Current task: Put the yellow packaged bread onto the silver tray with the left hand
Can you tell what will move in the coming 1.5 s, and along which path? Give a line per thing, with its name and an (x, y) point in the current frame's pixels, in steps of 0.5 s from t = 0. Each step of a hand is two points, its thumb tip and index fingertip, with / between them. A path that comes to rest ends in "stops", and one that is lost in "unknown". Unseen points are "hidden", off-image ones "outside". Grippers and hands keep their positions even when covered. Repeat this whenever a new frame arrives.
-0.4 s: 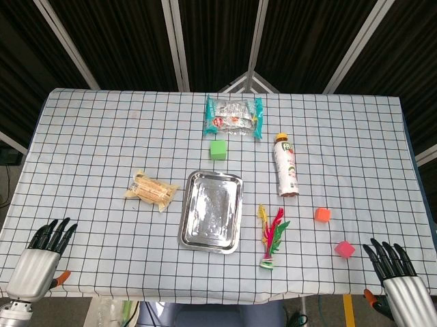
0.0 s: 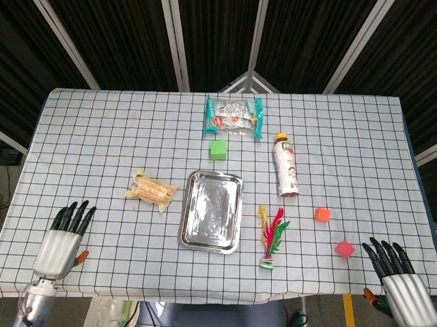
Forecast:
yellow packaged bread: (152, 191) (152, 191) (156, 194) (185, 199)
left hand: (87, 251)/(95, 207) (145, 201)/(150, 172) (157, 205)/(159, 174) (186, 210)/(190, 178)
right hand: (365, 289)/(363, 244) (374, 273)/(377, 228) (377, 271)/(380, 226) (381, 269)/(387, 224)

